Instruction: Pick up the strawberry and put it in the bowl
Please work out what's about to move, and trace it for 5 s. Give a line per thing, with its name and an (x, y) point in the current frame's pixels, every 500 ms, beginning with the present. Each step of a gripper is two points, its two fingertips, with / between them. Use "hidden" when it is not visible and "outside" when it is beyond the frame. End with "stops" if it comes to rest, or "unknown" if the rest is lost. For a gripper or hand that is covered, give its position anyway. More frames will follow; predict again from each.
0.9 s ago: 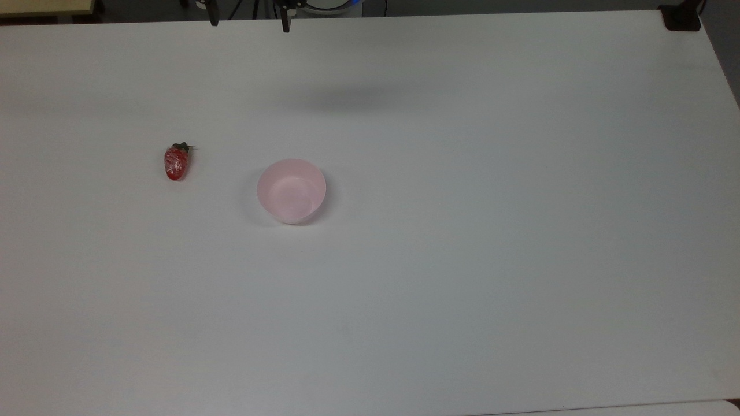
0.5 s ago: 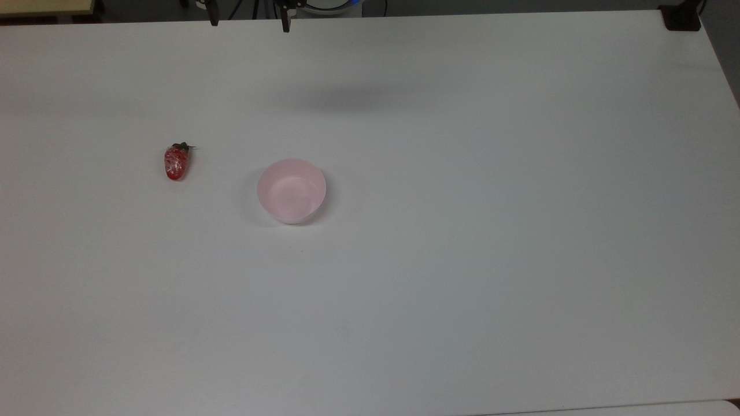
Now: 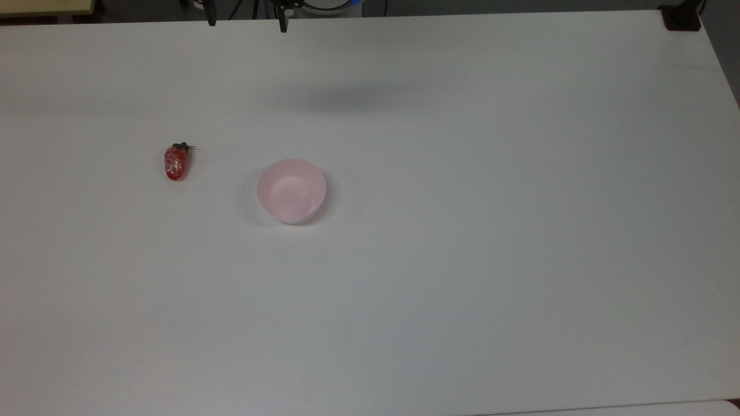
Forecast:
red strawberry: (177, 162) (177, 162) (177, 162) (177, 162) (180, 163) (188, 165) (185, 161) (184, 161) (196, 162) (244, 158) (285, 170)
gripper: (216, 27)/(279, 32) (148, 61)/(209, 63) (148, 146)/(196, 159) (161, 159)/(205, 172) (173, 169)/(199, 178) (202, 163)/(227, 172) (205, 159)/(232, 170) (174, 156)/(201, 179) (182, 169)/(196, 181) (224, 169)/(224, 169) (309, 186)/(309, 186)

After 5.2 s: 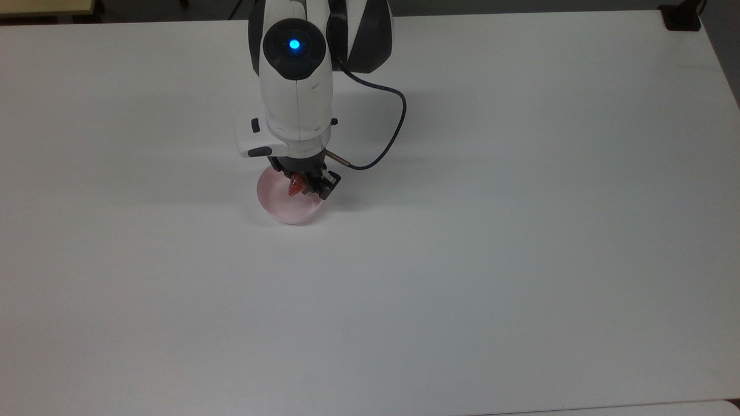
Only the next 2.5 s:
red strawberry: (301, 179) (295, 195) (295, 203) stops
gripper: (304, 192)/(311, 196) (282, 185)/(319, 208) (258, 135)/(301, 165) (235, 4)/(288, 32) (225, 6)/(289, 13) (212, 15)/(277, 19)

